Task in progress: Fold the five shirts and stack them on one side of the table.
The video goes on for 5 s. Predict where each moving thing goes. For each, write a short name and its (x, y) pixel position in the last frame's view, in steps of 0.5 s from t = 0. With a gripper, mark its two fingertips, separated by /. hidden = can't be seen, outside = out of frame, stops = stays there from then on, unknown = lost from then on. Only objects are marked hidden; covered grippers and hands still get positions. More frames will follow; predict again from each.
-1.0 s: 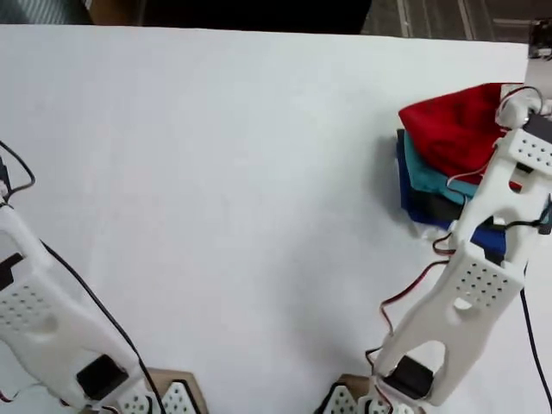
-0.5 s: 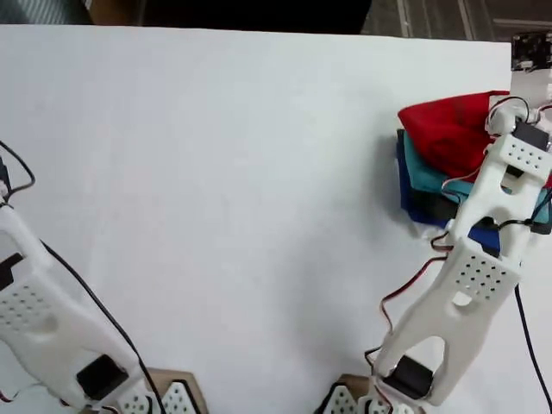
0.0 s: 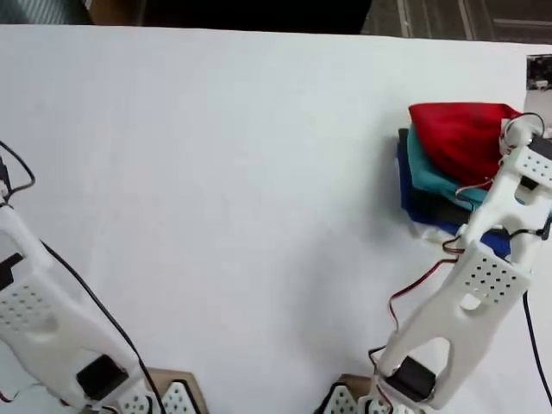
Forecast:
red folded shirt: (479, 148) (479, 149) (480, 151) (480, 154) (479, 157) stops
left gripper: outside outside outside outside outside outside (33, 163)/(42, 164) (110, 243)/(118, 246) (136, 294)/(143, 297) (145, 296)/(152, 297) (156, 294)/(163, 296)
right gripper: (508, 158)/(514, 160) (512, 153)/(528, 154) (493, 134)/(519, 136) (463, 141)/(492, 137) (445, 172)/(474, 161) (438, 183)/(465, 171) (407, 209)/(428, 199) (377, 273)/(391, 268) (371, 299)/(380, 298) (368, 303)/(376, 302) (361, 302)/(368, 300)

